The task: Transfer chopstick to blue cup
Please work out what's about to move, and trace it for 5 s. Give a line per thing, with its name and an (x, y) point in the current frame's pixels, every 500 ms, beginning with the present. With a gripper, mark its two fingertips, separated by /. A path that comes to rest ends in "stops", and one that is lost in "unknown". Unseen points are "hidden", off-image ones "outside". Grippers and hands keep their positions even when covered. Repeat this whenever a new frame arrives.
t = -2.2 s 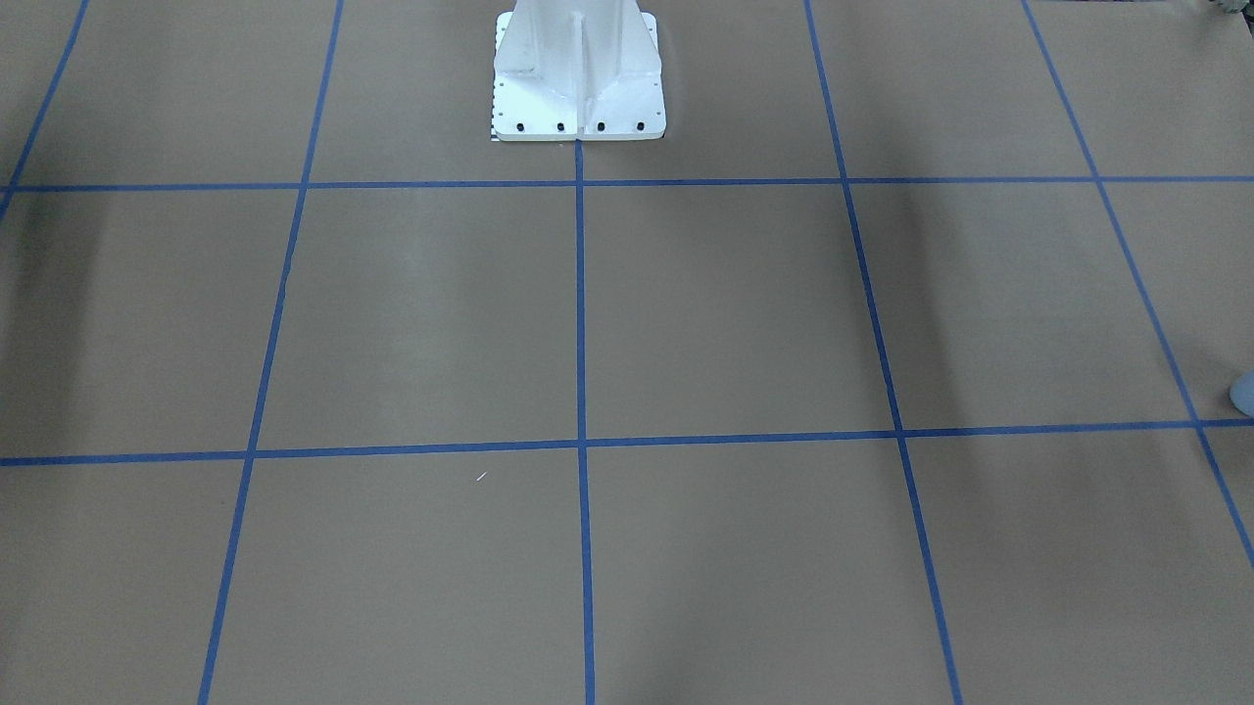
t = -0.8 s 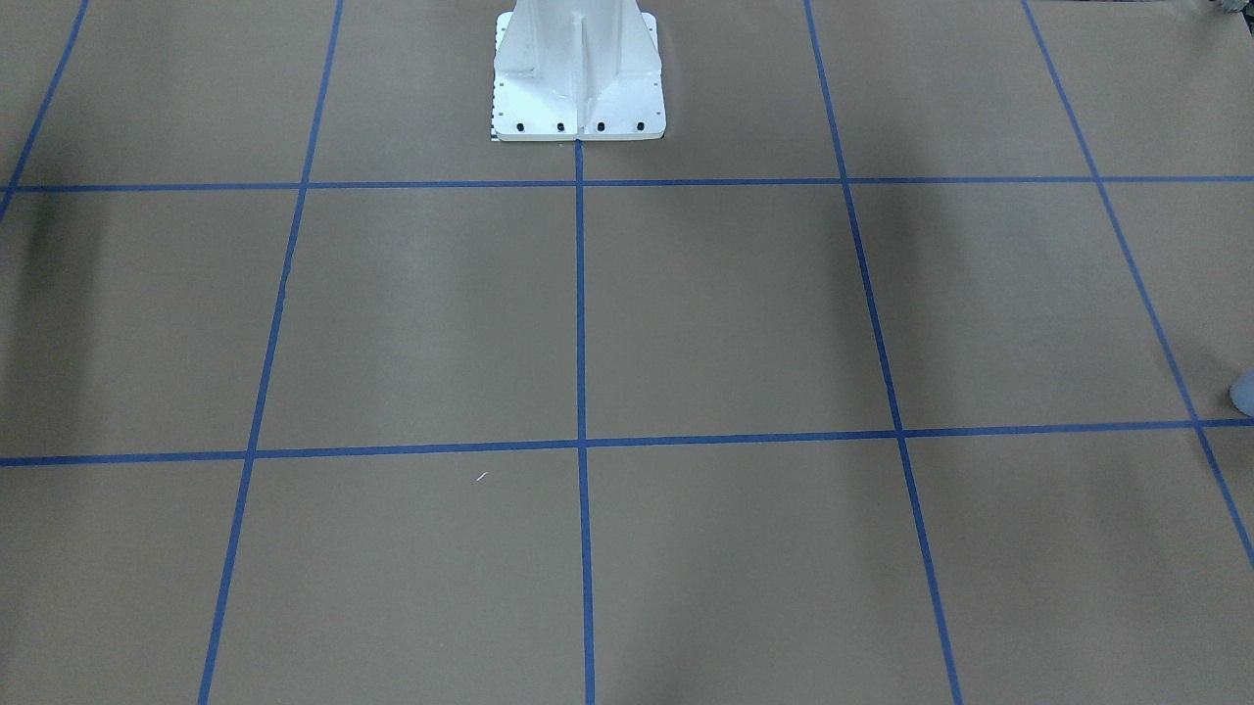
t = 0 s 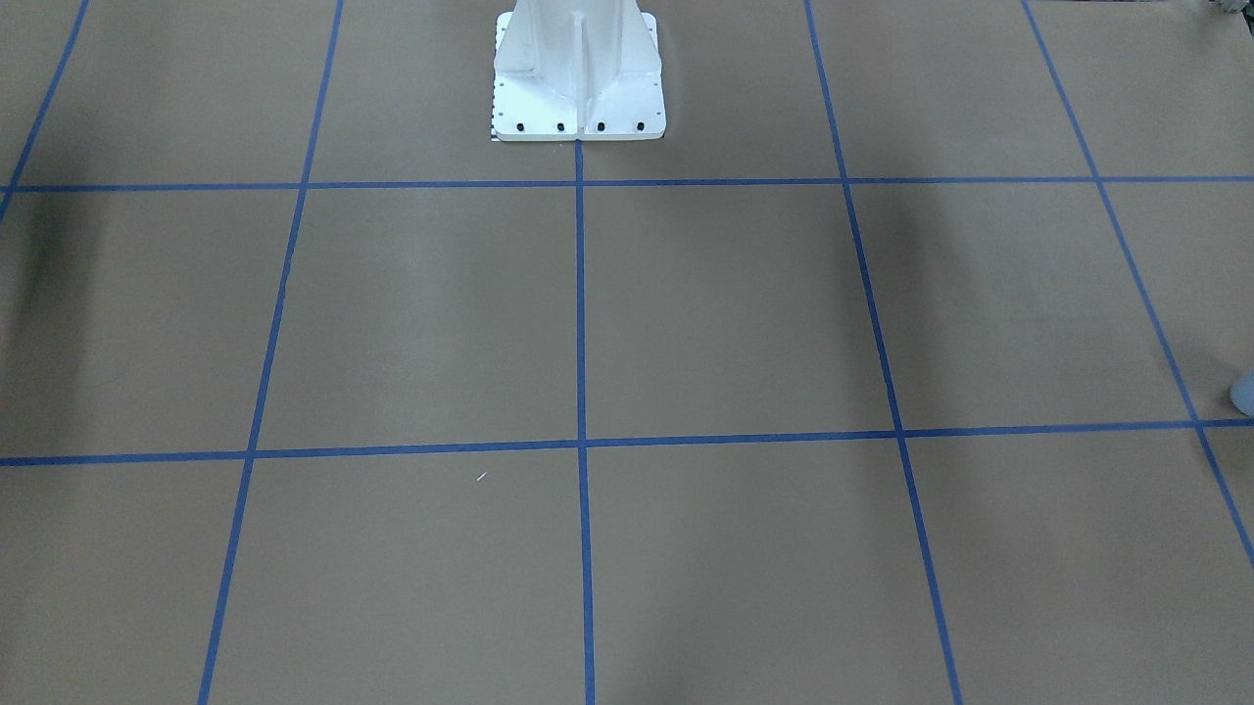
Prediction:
blue cup: (1250, 388) (1250, 388) (1250, 388) (1250, 388) (1250, 388) (1250, 388) (1250, 388) (1250, 384) (1250, 375) (1242, 361) (1067, 336)
robot's left gripper: outside outside outside outside outside outside outside/(1248, 372) outside outside outside (1085, 324)/(1081, 323)

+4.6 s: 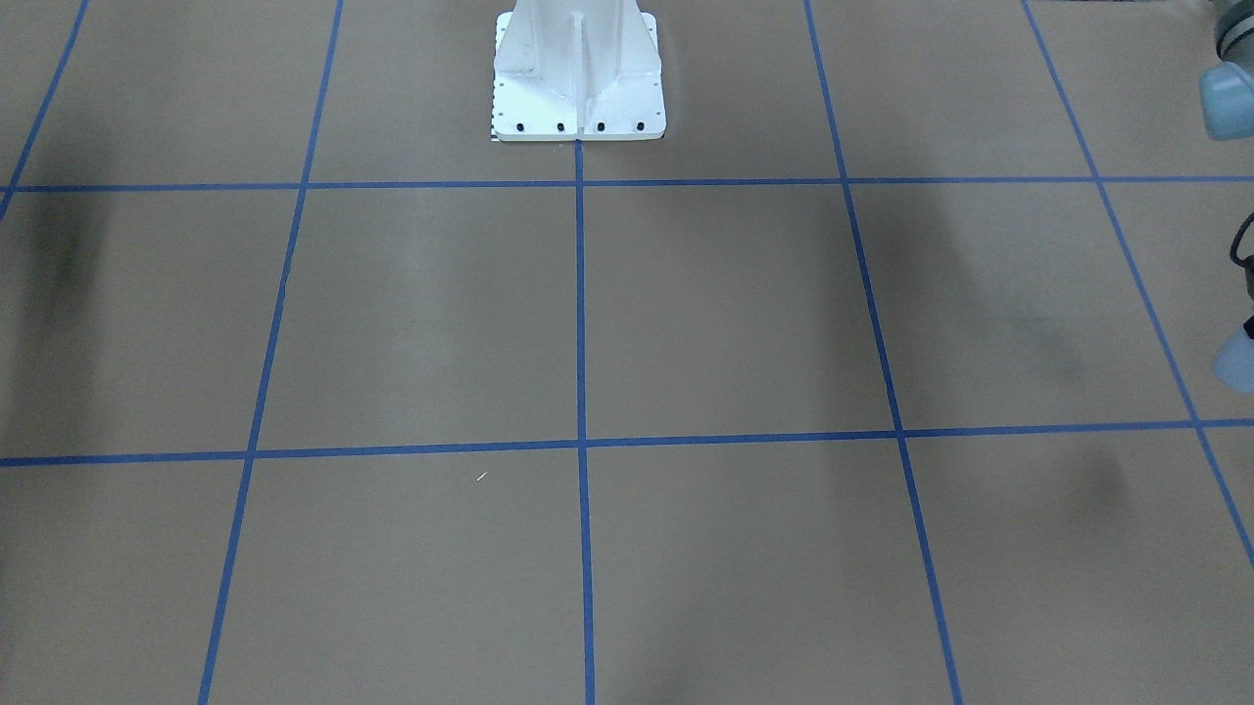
blue cup: (1240, 358) (1034, 331) (828, 304) (622, 278) (583, 268) (577, 268) stops
robot's left gripper: outside (1040, 322)/(1035, 322) (767, 288)/(763, 288) (585, 278)/(581, 279) (548, 272)/(544, 273) (545, 270)/(541, 271) (547, 278)/(544, 278) (560, 277)/(533, 279) (578, 224)/(502, 223) (684, 215)/(603, 208) (950, 294)/(858, 279)

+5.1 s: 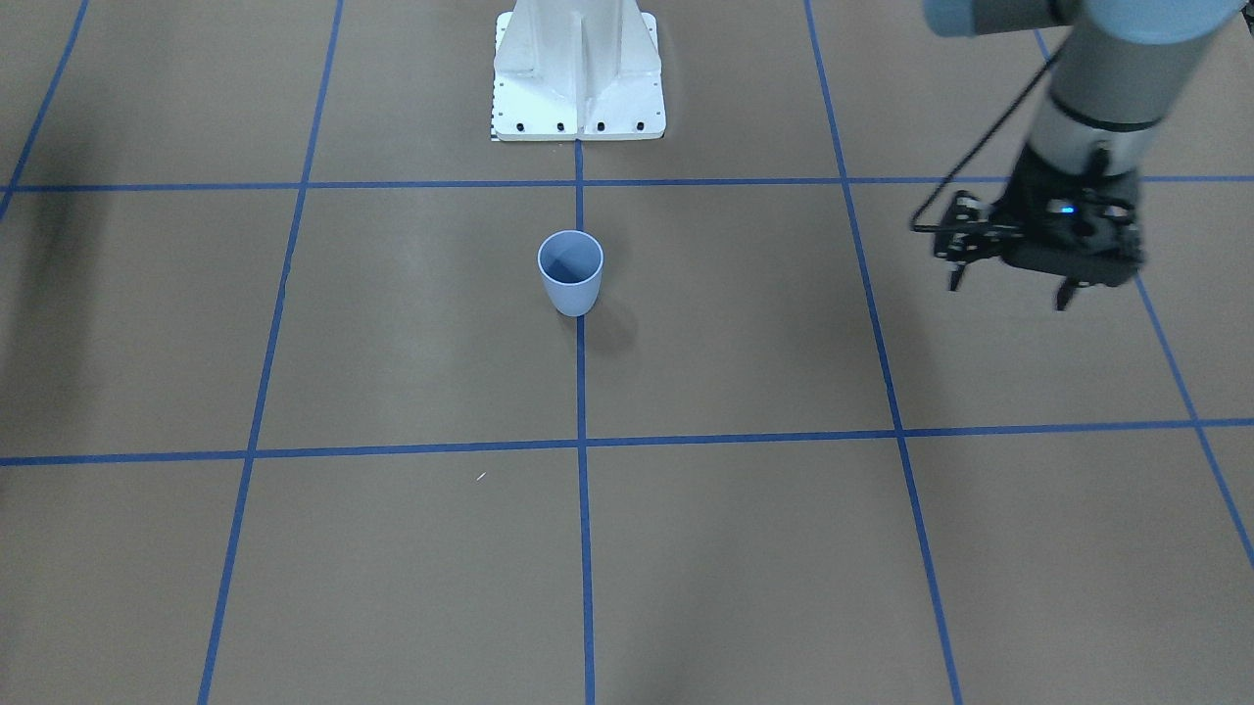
robot's left gripper: (1054, 309)/(956, 290) outside outside outside outside outside stops

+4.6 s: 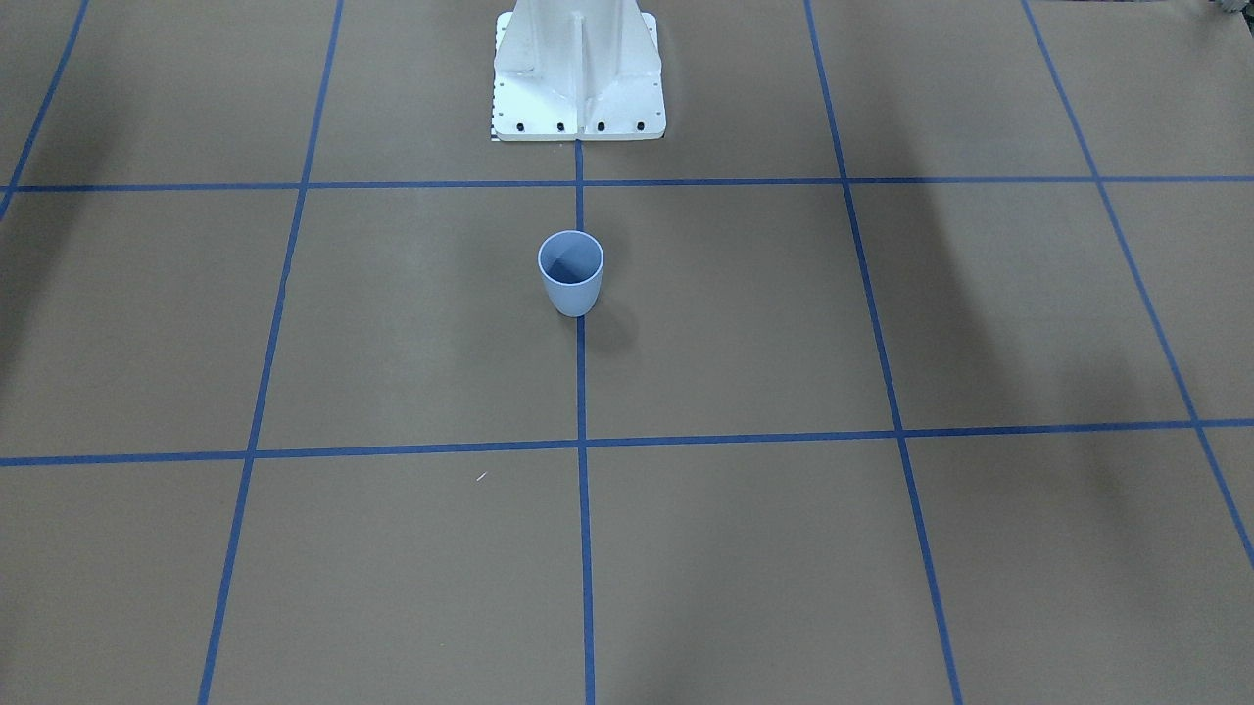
pink chopstick: hidden hidden hidden hidden hidden hidden (178, 298) (268, 281) (414, 253) (503, 233) (507, 224)
robot's right gripper: outside outside outside outside outside outside outside (248, 199)/(243, 207) (390, 192)/(387, 198) (440, 178)/(437, 184) (443, 155)/(441, 161)

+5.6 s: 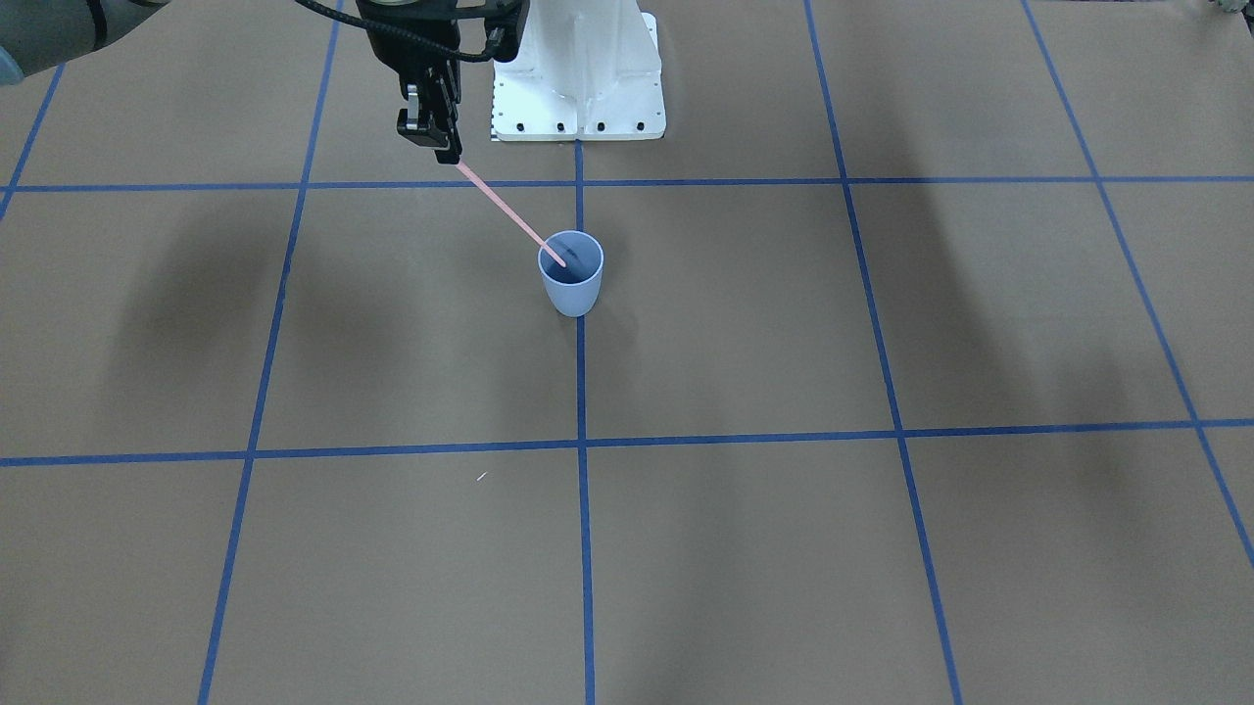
pink chopstick: (511, 213) (527, 225) (543, 236) stops
robot's right gripper: (450, 156)/(448, 162) (462, 163)/(461, 169) (476, 160)/(474, 171) (484, 147)/(480, 174) (504, 126)/(494, 176) (430, 184)/(391, 242) (219, 295)/(134, 364) (50, 353)/outside outside outside outside

